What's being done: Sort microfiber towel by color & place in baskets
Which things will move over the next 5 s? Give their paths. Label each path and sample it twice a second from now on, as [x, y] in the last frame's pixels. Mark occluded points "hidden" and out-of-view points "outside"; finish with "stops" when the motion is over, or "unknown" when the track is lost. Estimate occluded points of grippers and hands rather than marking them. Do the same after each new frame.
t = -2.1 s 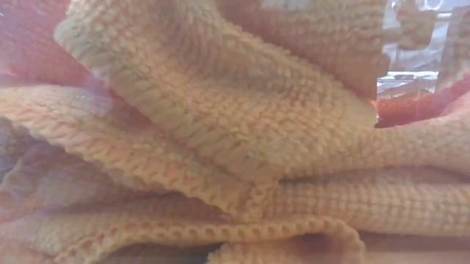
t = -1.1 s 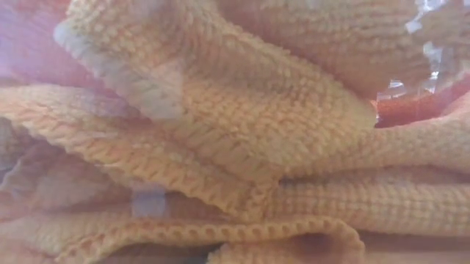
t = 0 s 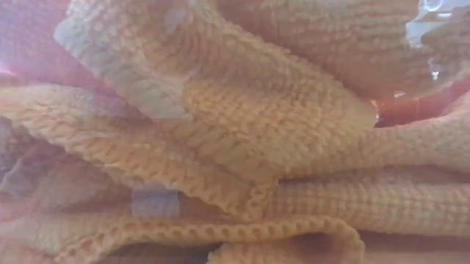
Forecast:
yellow microfiber towel pile: [241, 138] [242, 139] [228, 138] [226, 138] stops

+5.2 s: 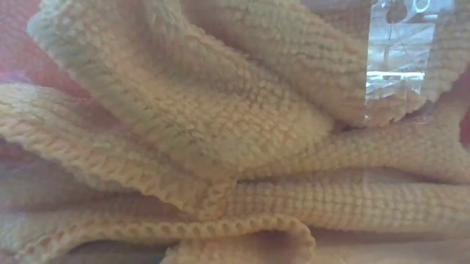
yellow microfiber towel pile: [223, 138] [223, 138] [223, 138] [223, 138] [223, 138] [227, 138] [235, 139] stops

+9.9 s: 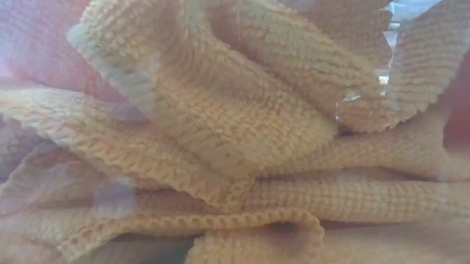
yellow microfiber towel pile: [236, 139] [239, 139] [244, 140] [249, 141] [248, 141] [246, 141] [246, 141] [246, 141] [241, 141] stops

